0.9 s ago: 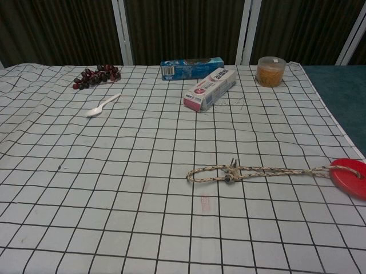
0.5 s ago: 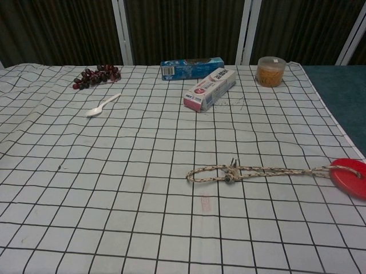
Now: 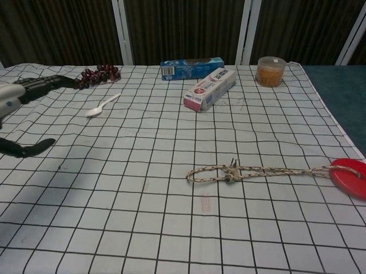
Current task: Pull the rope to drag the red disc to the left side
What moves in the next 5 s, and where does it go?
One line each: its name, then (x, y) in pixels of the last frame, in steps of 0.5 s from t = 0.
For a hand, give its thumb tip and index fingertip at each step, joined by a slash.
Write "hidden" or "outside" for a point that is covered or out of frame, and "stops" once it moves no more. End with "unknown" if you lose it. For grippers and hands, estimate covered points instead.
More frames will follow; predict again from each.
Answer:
red disc: (356, 178) (356, 178) (356, 178) (356, 178) (356, 178) (356, 178) (355, 178) (234, 167) (94, 154) (38, 152) (38, 152)
knotted beige rope: (266, 172) (266, 172) (266, 172) (266, 172) (266, 172) (266, 171) (265, 171) (147, 151) (28, 135) (12, 144) (9, 147)
five-fingered robot hand: (55, 140)/(79, 86) (140, 166)/(166, 119) (176, 183)/(202, 138) (192, 186)/(218, 142) (199, 184)/(221, 149) (197, 180)/(207, 166) (189, 168)/(192, 165) outside outside outside outside

